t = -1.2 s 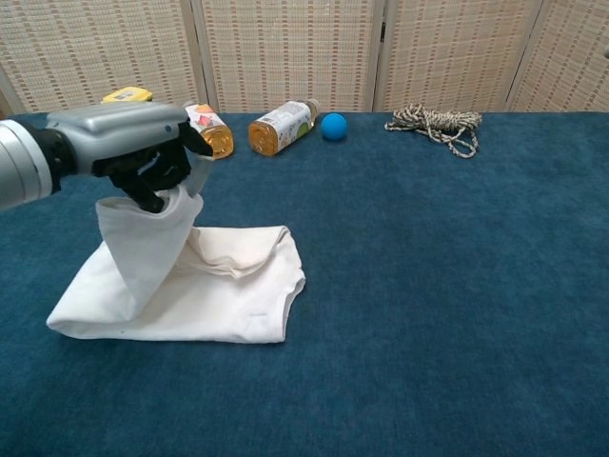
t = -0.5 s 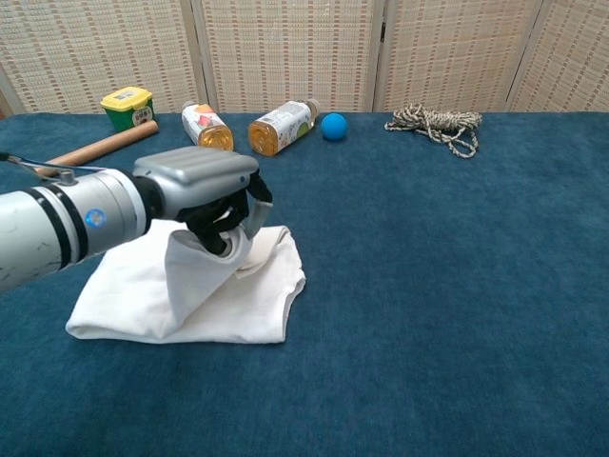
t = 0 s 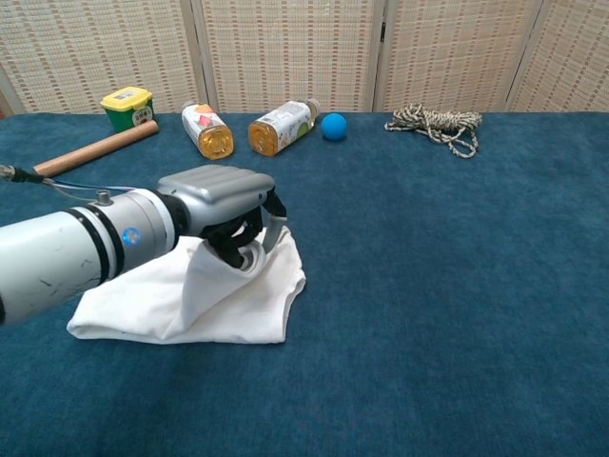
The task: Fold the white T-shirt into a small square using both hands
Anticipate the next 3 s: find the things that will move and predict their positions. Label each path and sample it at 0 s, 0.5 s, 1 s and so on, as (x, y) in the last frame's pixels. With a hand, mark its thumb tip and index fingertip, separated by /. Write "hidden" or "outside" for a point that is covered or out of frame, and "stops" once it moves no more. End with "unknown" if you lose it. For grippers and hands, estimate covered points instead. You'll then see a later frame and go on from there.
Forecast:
five-fingered robot hand: (255, 261)/(266, 251) (269, 264)/(310, 206) (248, 260)/(293, 198) (237, 250)/(282, 184) (265, 212)/(295, 148) (168, 194)/(193, 128) (1, 193)/(16, 120)

